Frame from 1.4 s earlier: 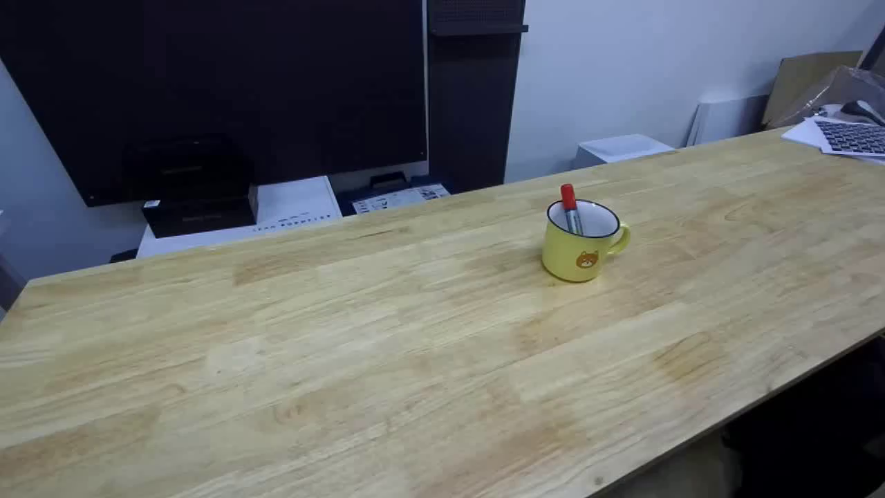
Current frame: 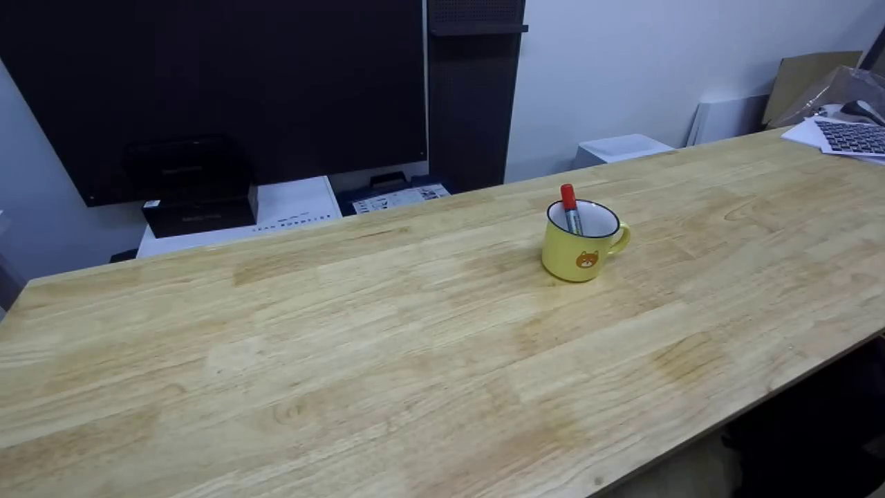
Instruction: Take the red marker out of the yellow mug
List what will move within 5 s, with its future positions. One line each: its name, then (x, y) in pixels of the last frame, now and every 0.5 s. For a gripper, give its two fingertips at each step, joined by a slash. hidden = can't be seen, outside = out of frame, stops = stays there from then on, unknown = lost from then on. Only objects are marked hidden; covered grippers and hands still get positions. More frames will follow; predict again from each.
gripper: outside outside outside (658, 19)/(602, 28) (645, 47)/(592, 62) (632, 111)/(584, 130) (604, 149)/(562, 171) (606, 156)/(564, 178) (593, 173)/(554, 198) (574, 178)/(536, 203) (574, 181)/(535, 204)

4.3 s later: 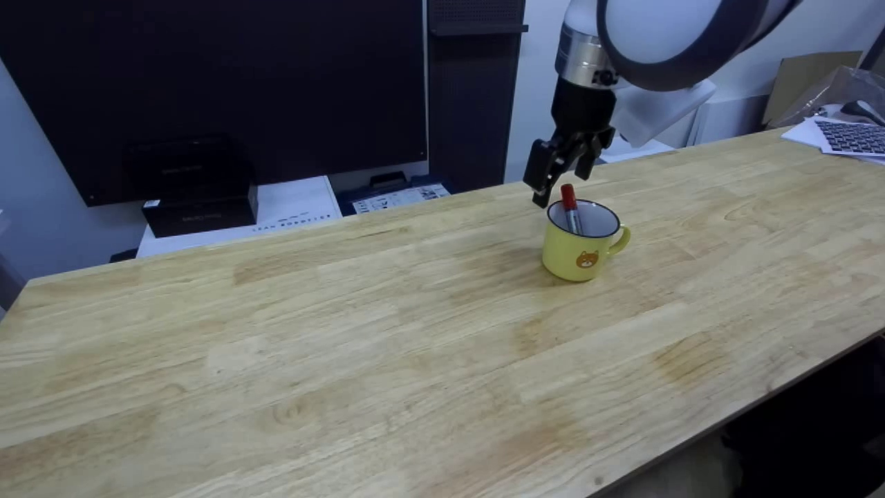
red marker: (574, 224) (574, 224) (574, 224) (579, 219) (588, 212) (621, 166) (655, 132) (688, 171) (691, 206) (677, 230) (648, 239)
gripper: (578, 177)/(540, 203) (573, 181)/(534, 204) (569, 189)/(542, 204) (565, 190)/(555, 195) (579, 178)/(568, 182) (596, 132)/(584, 136) (649, 89)/(636, 93) (672, 136)/(659, 137) (677, 175)/(664, 177) (666, 201)/(654, 201) (638, 213)/(627, 213)

